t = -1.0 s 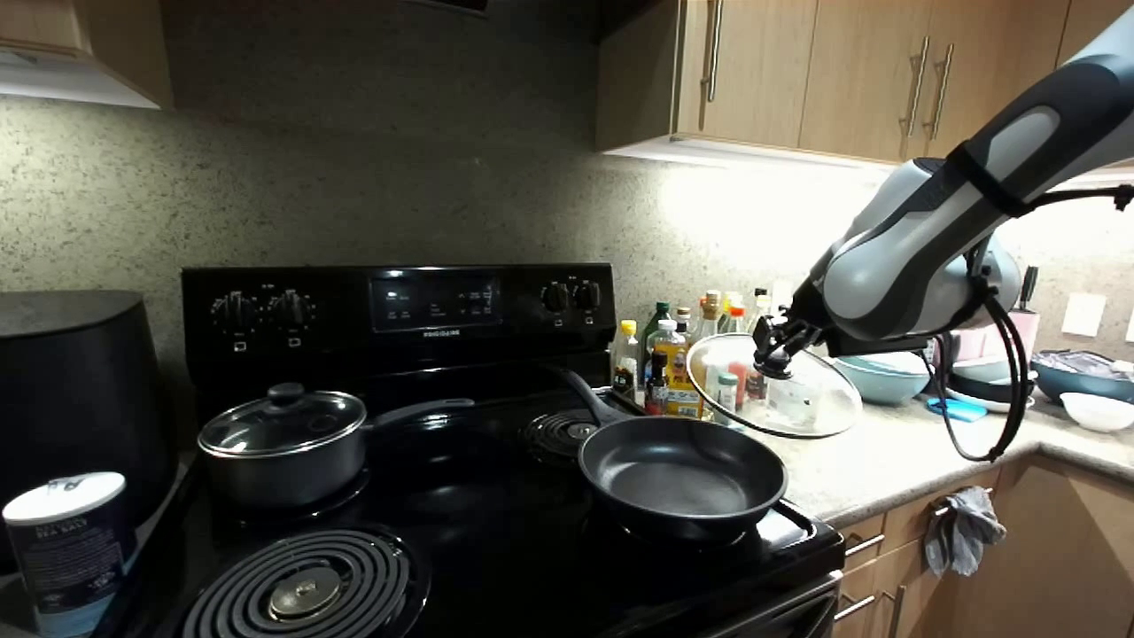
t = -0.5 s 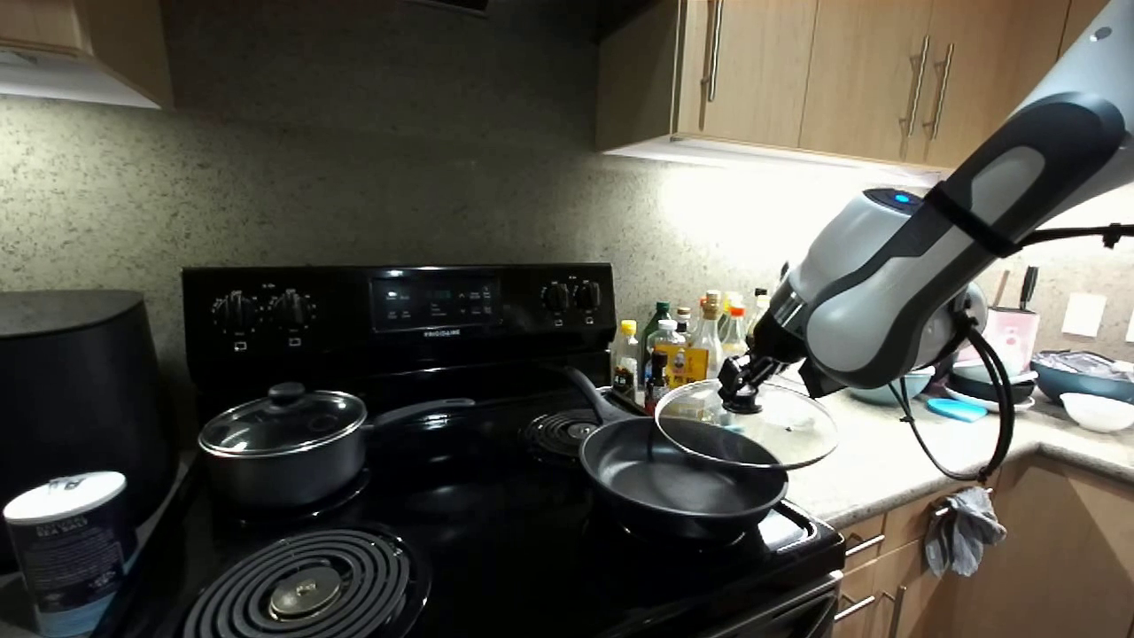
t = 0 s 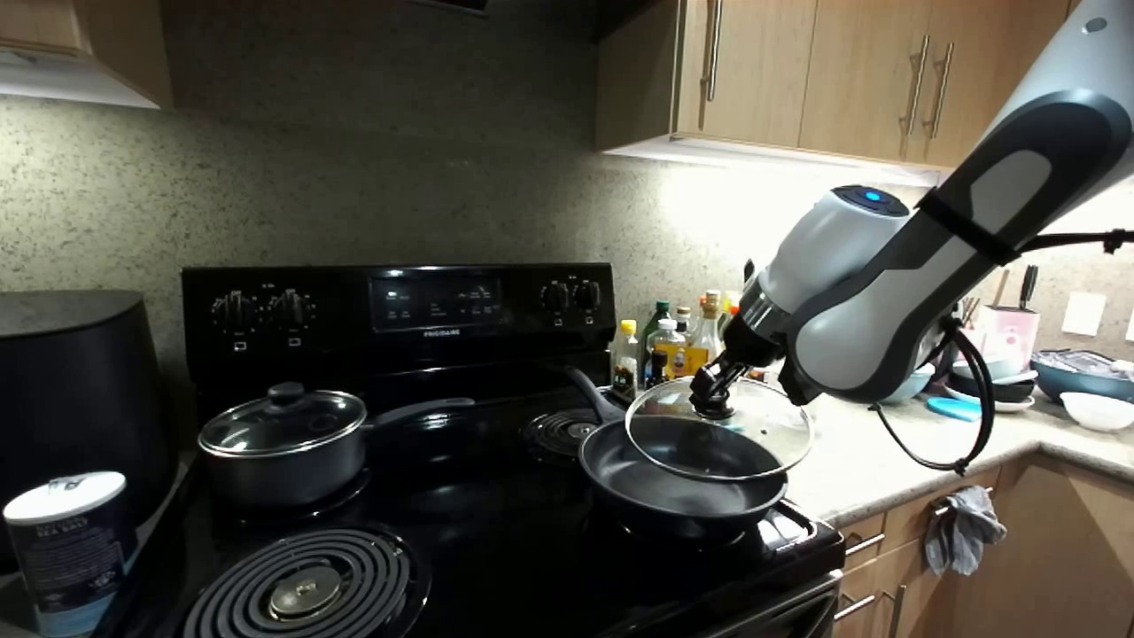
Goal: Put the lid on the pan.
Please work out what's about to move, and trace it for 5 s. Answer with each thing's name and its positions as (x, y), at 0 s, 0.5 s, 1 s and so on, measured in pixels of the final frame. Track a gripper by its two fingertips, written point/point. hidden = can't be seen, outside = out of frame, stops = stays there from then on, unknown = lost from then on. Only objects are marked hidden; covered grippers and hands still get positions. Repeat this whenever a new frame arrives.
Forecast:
glass lid with knob: (719, 427) (707, 434) (680, 445) (679, 446) (682, 443) (684, 440) (683, 439) (671, 445) (661, 450) stops
black frying pan: (677, 473) (676, 474) (675, 475) (674, 475) (676, 464) (679, 454) (677, 448) (665, 455) (656, 459) stops
gripper: (715, 392)/(695, 404) (704, 397)/(684, 408) (681, 406)/(661, 418) (676, 409)/(655, 420) (664, 415)/(642, 424) (688, 405)/(665, 411) (685, 405)/(662, 411) (668, 410)/(646, 417) (665, 413)/(633, 424) (669, 358)/(631, 377) (681, 327)/(642, 345)

